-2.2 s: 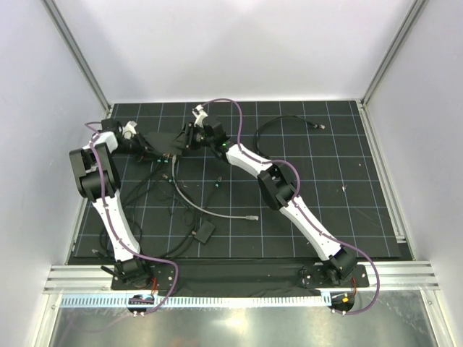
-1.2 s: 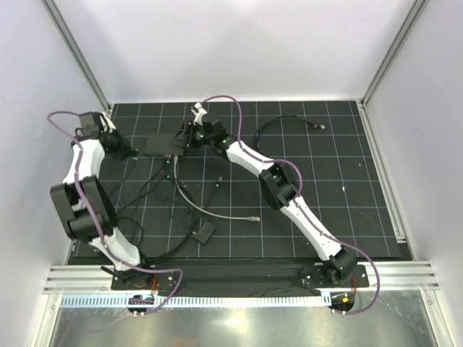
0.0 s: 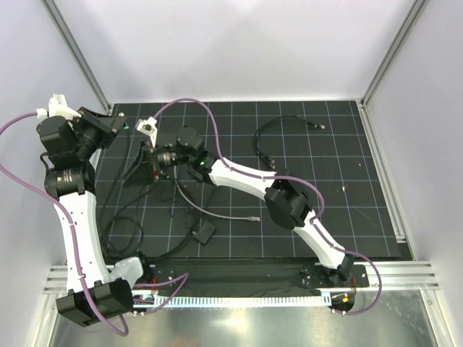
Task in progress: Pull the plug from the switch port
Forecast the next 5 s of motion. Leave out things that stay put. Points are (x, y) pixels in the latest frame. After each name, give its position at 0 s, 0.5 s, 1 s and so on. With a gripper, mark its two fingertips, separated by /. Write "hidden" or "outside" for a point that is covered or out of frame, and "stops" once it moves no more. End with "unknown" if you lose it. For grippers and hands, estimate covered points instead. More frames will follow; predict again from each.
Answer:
black cable with teal-banded plugs: (142, 200) (144, 200) (144, 199) (144, 195) (141, 168) (134, 121) (133, 88) (179, 77) (256, 67) (253, 73) (281, 97)
robot's left gripper: (122, 119)/(123, 117) (130, 122)/(131, 121) (133, 124)/(134, 122) (129, 131)/(137, 120) (86, 139)/(110, 122) (90, 149)/(114, 133) (94, 150)/(118, 134) (99, 152)/(122, 137) (101, 153)/(124, 137) stops
robot's right gripper: (124, 184)/(124, 177) (123, 181)/(123, 174) (121, 181)/(119, 174) (118, 173)/(118, 173) (140, 113)/(140, 114) (175, 45)/(174, 46) outside outside (358, 8)/(358, 8) outside outside

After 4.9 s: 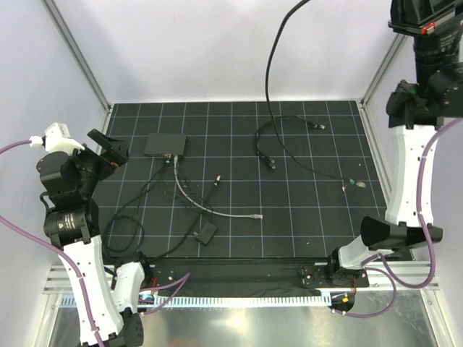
black cable with teal-banded plugs: (282, 94) (276, 107) (269, 110) (271, 152) (276, 154) (282, 153) stops
robot's left gripper: (103, 155)/(125, 140) (103, 155)/(125, 140) (108, 156)/(129, 141) (120, 157)/(137, 143) (131, 157)/(145, 144) (146, 159)/(154, 150) (152, 157)/(156, 149) (153, 157)/(157, 150) (160, 160)/(162, 155) (164, 157)/(166, 154) (166, 155)/(166, 155)
robot's right gripper: outside outside (325, 36)/(325, 36) (327, 94)/(327, 94) (314, 113)/(322, 124) (198, 120)/(207, 121) (178, 137)/(182, 137) (174, 144)/(177, 144) stops

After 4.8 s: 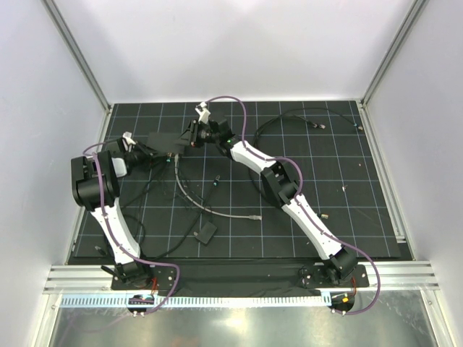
coiled black cable: (132, 220) (133, 218) (135, 220) (134, 217) (141, 209) (146, 199) (146, 193) (149, 184) (152, 171) (195, 93) (314, 86)
robot's left gripper: (165, 156)/(166, 155) (166, 155)/(166, 154) (165, 162)/(165, 161) (146, 154)/(146, 154) (136, 143)/(137, 143) (122, 130)/(123, 129) (119, 126)/(119, 125) (104, 133)/(117, 121) (79, 157)/(101, 138) (81, 164)/(103, 145) (101, 162)/(121, 147)
robot's right gripper: (175, 143)/(177, 144) (175, 144)/(177, 145) (176, 145)/(178, 145) (176, 144)/(179, 145) (173, 145)/(182, 145) (149, 180)/(143, 175) (144, 188)/(144, 188) (141, 178)/(141, 178) (137, 160)/(137, 160) (191, 55)/(191, 55) (332, 45)/(332, 45)

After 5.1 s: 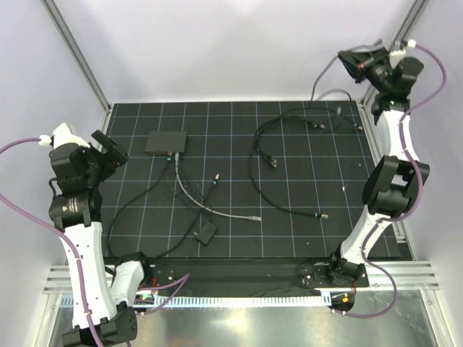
coiled black cable: (334, 88) (337, 133) (334, 152) stops
robot's left gripper: (103, 162)/(123, 147) (110, 159)/(129, 144) (116, 158)/(134, 144) (132, 157)/(146, 145) (147, 149)/(156, 138) (156, 150)/(160, 142) (160, 155)/(164, 148) (164, 158)/(168, 152) (167, 157)/(169, 152) (170, 156)/(172, 151) (171, 154)/(172, 153)
robot's right gripper: (339, 54)/(339, 54) (346, 103)/(346, 103) (335, 141)/(347, 154) (277, 108)/(294, 112) (187, 140)/(199, 137) (170, 149)/(176, 146) (176, 144)/(182, 143) stops

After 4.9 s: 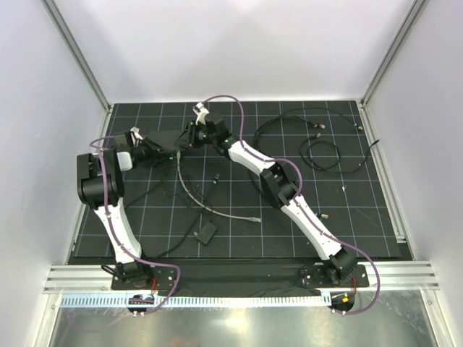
black cable with teal-banded plugs: (156, 214) (156, 214) (149, 213) (144, 210) (143, 208) (143, 209) (142, 193) (142, 136) (151, 90) (171, 96) (203, 125)
robot's left gripper: (171, 154)/(172, 153) (169, 156)/(171, 154) (160, 164)/(161, 162) (132, 134)/(134, 133) (131, 130)/(133, 129) (134, 133)/(135, 132) (108, 140)/(129, 124) (74, 145)/(101, 127) (95, 148)/(120, 133) (108, 148)/(132, 137) (136, 149)/(156, 149)
robot's right gripper: (175, 144)/(179, 144) (175, 145)/(179, 145) (175, 145)/(179, 145) (172, 140)/(186, 139) (136, 189)/(141, 179) (130, 187)/(134, 182) (120, 181)/(121, 181) (174, 39)/(174, 39) outside outside outside

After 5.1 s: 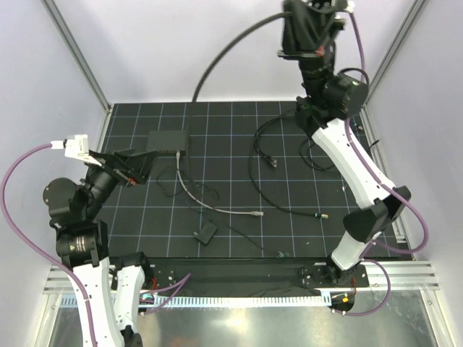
black cable with teal-banded plugs: (208, 130) (229, 104) (253, 103) (271, 149) (270, 155) (275, 155) stops
robot's left gripper: (135, 148)/(155, 148) (135, 147)/(154, 144) (134, 147)/(153, 142) (130, 152)/(147, 140) (138, 151)/(151, 135) (151, 153)/(159, 140) (161, 140)/(171, 129) (163, 144)/(174, 133) (163, 144)/(174, 132) (164, 144)/(173, 133) (167, 144)/(176, 134)
robot's right gripper: outside outside (312, 30)/(312, 30) (313, 83)/(313, 83) (306, 119)/(313, 133) (197, 112)/(207, 113) (193, 144)/(197, 145) (188, 153)/(192, 155) (181, 155)/(183, 156) stops

